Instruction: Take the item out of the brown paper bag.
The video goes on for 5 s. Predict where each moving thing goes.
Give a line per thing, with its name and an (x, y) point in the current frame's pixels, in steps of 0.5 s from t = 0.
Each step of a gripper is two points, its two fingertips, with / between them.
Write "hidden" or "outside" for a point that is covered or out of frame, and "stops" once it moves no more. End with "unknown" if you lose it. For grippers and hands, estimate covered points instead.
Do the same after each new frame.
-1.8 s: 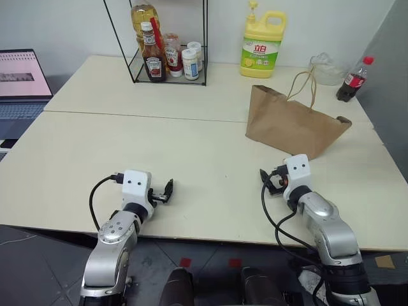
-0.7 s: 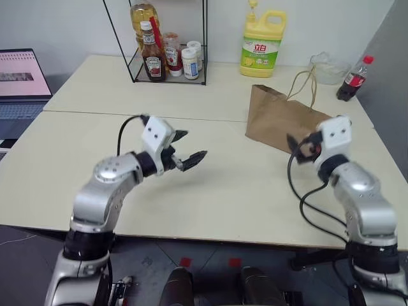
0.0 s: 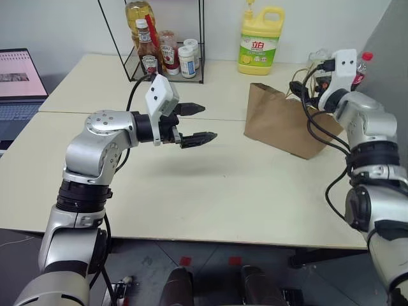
brown paper bag: (291, 122) (291, 122) (291, 122) (291, 122) (291, 122) (291, 122) (284, 116) (247, 105) (210, 108) (192, 116) (173, 125)
left gripper: (205, 108)/(217, 135) (196, 111)/(208, 136) (193, 108)/(206, 133) (191, 105)/(205, 130) (190, 103)/(204, 129) (188, 103)/(203, 129) (189, 110)/(204, 135) (186, 129)/(206, 150) (164, 147)/(189, 161) (156, 152)/(182, 163) (148, 157)/(175, 165)
right gripper: (289, 84)/(321, 76) (277, 85)/(307, 78) (281, 84)/(310, 77) (280, 85)/(310, 78) (279, 87)/(302, 82) (286, 87)/(290, 85) (277, 82)/(279, 80) (242, 71)/(244, 69) (201, 76)/(203, 73) (177, 80)/(183, 75) (152, 85)/(163, 77)

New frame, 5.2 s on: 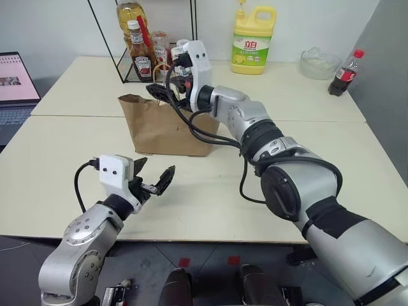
brown paper bag: (170, 126) (172, 126) (174, 126) (176, 129) (178, 134) (175, 159) (176, 173) (176, 173) (176, 171) (176, 166) (176, 161)
left gripper: (147, 157)/(175, 166) (137, 121)/(164, 129) (126, 84)/(153, 93) (134, 86)/(156, 101) (144, 102)/(160, 123) (168, 146)/(173, 175) (173, 170)/(179, 197) (169, 174)/(161, 208) (175, 188)/(164, 217) (181, 173)/(176, 189) (187, 158)/(187, 161)
right gripper: (145, 87)/(167, 75) (179, 117)/(199, 103) (212, 146)/(232, 131) (220, 152)/(241, 138) (221, 156)/(242, 143) (231, 164)/(253, 152) (239, 163)/(261, 152) (242, 171)/(260, 157) (239, 183)/(252, 164) (239, 200)/(245, 175) (238, 217)/(238, 185)

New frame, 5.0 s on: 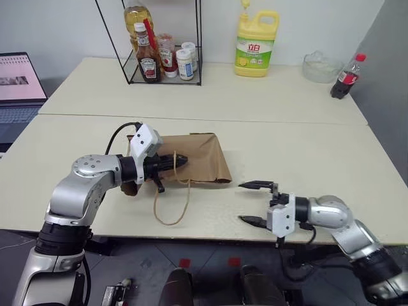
brown paper bag: (176, 161) (177, 159) (179, 158) (181, 157) (189, 154) (191, 150) (191, 147) (189, 143) (186, 139) (182, 135) (186, 146)
left gripper: (187, 158)/(187, 161) (190, 154)/(190, 157) (191, 154)/(191, 156) (191, 147)/(191, 149) (186, 116)/(186, 118) (184, 105)/(184, 107) (183, 100)/(183, 103) (178, 87)/(178, 90) (170, 69)/(170, 72) (163, 51)/(163, 54) (174, 74)/(174, 77)
right gripper: (238, 217)/(238, 185) (196, 224)/(191, 198) (177, 206)/(173, 188) (180, 194)/(180, 192) (192, 192)/(192, 190) (193, 191)/(193, 189) (193, 191)/(193, 189) (196, 192)/(196, 190) (198, 194)/(198, 192) (201, 197)/(201, 194) (212, 210)/(211, 202)

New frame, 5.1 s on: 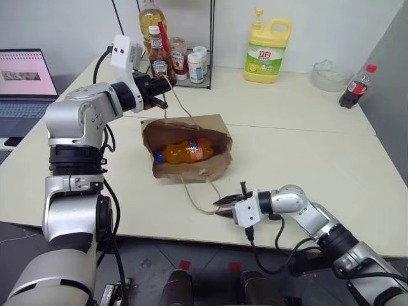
brown paper bag: (187, 148) (183, 146) (182, 144) (181, 142) (179, 142) (180, 142) (179, 141) (182, 141) (183, 137) stops
orange soda bottle: (186, 152) (182, 149) (182, 148) (180, 147) (177, 147) (177, 148) (177, 147) (185, 149) (211, 137) (264, 122) (285, 139)
right gripper: (214, 212)/(213, 203) (230, 209)/(229, 177) (180, 162)/(180, 159) (170, 162)/(171, 155) (174, 158)/(176, 142) (176, 158)/(177, 137) (175, 157)/(177, 137) (192, 160)/(194, 138) (218, 153)/(225, 127) (265, 140)/(280, 118) (288, 157)/(300, 135)

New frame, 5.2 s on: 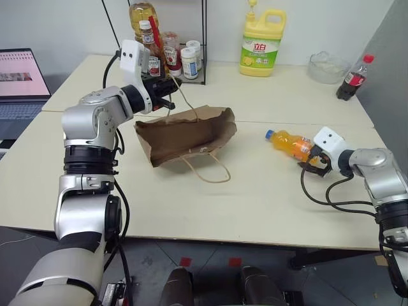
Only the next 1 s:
brown paper bag: (184, 135) (180, 132) (175, 125)
left gripper: (182, 80)/(182, 83) (167, 77)/(167, 80) (150, 79)/(159, 83)
right gripper: (298, 164)/(309, 142) (287, 147)/(305, 124) (269, 136)/(291, 117)

